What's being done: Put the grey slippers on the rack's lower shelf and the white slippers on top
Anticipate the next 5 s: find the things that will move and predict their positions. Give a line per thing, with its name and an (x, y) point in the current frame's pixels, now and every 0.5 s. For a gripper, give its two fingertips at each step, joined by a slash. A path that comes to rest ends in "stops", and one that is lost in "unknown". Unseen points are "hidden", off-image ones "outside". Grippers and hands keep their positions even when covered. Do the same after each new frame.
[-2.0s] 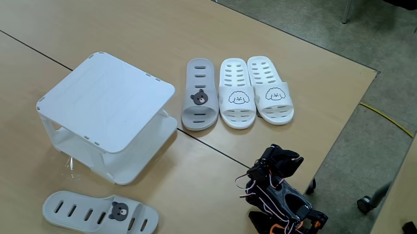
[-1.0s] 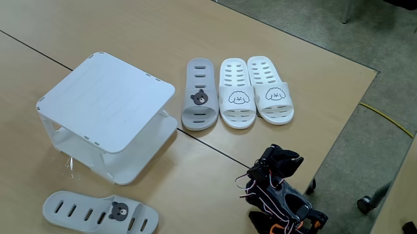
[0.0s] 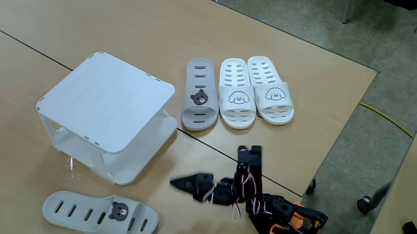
grey bear slipper: (100, 213) (100, 213) (100, 213) (100, 214) (102, 211) (113, 195) (141, 194) (156, 179) (140, 163) (123, 156) (114, 153)
gripper: (169, 181)/(169, 181) (147, 221)/(147, 226) (131, 210)/(134, 218) (116, 210)/(119, 219) (107, 210)/(107, 211) (126, 190)/(126, 191) (149, 166)/(149, 167) (167, 168)/(167, 169) (154, 157)/(154, 157) (122, 142)/(122, 143) (111, 136)/(111, 137)

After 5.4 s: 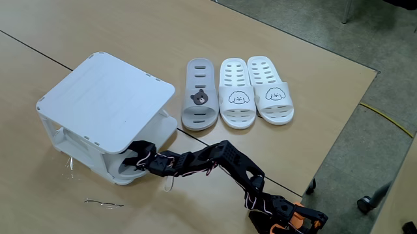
grey bear slipper: (200, 95) (200, 95) (200, 95) (200, 95) (200, 95) (200, 95) (203, 93) (219, 92) (200, 117) (179, 142) (158, 138)
gripper: (117, 145)/(117, 155) (139, 146)/(140, 157) (183, 136)/(183, 136) (201, 108)/(199, 113) (196, 101)/(194, 109) (198, 90)/(195, 97) (200, 86)/(200, 86) (218, 80)/(218, 80) (204, 113)/(204, 114) (182, 137)/(182, 138) (165, 131)/(165, 131)

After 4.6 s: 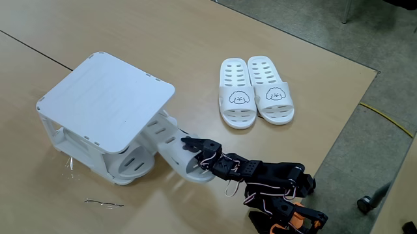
grey bear slipper: (175, 146) (153, 136) (134, 122) (131, 120) (130, 120) (134, 123) (138, 125) (139, 125) stops
gripper: (181, 139)/(181, 139) (160, 129)/(160, 130) (138, 119)/(138, 120) (133, 114)/(133, 114) (134, 111)/(134, 112) (141, 117)/(141, 126) (144, 116)/(144, 129) (157, 121)/(158, 135) (201, 99)/(201, 99) (214, 122)/(214, 122) (237, 114)/(235, 119)

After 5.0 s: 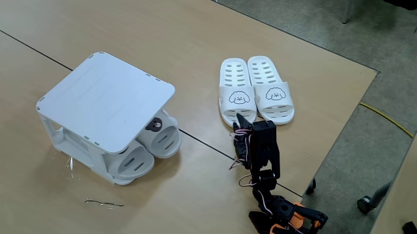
white puppy slipper: (237, 94) (237, 94) (235, 89) (239, 65) (247, 31) (179, 56) (124, 131) (93, 114) stops
gripper: (237, 114)/(235, 119) (239, 100)/(235, 107) (239, 82)/(236, 90) (243, 59)/(243, 59) (254, 21)/(254, 21) (191, 48)/(191, 49) (135, 112)/(135, 112) (101, 97)/(101, 97) (98, 97)/(98, 97) (99, 98)/(100, 111) (109, 96)/(110, 109)

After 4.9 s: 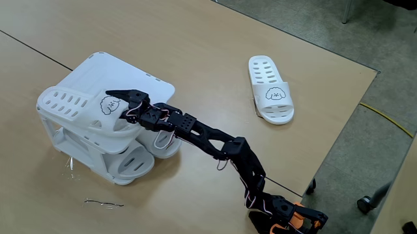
white puppy slipper: (270, 90) (270, 90) (270, 90) (270, 90) (270, 90) (270, 90) (270, 90) (272, 84) (255, 64) (233, 41) (193, 43)
gripper: (106, 94)/(107, 107) (123, 99)/(124, 113) (164, 92)/(164, 92) (205, 111)/(205, 111) (267, 116)/(267, 116) (281, 103)/(278, 107) (283, 91)/(279, 98) (277, 81)/(273, 87) (283, 55)/(283, 55) (290, 24)/(290, 24) (197, 47)/(197, 47)

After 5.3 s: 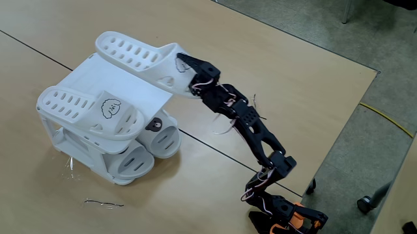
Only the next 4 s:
white puppy slipper: (152, 66) (126, 62) (119, 81) (122, 83) (124, 86) stops
gripper: (176, 55)/(176, 56) (147, 53)/(147, 54) (136, 70)/(136, 70) (135, 77)/(134, 89) (151, 83)/(150, 94) (190, 78)/(190, 78) (247, 117)/(247, 117) (292, 144)/(292, 143) (300, 150)/(300, 150)

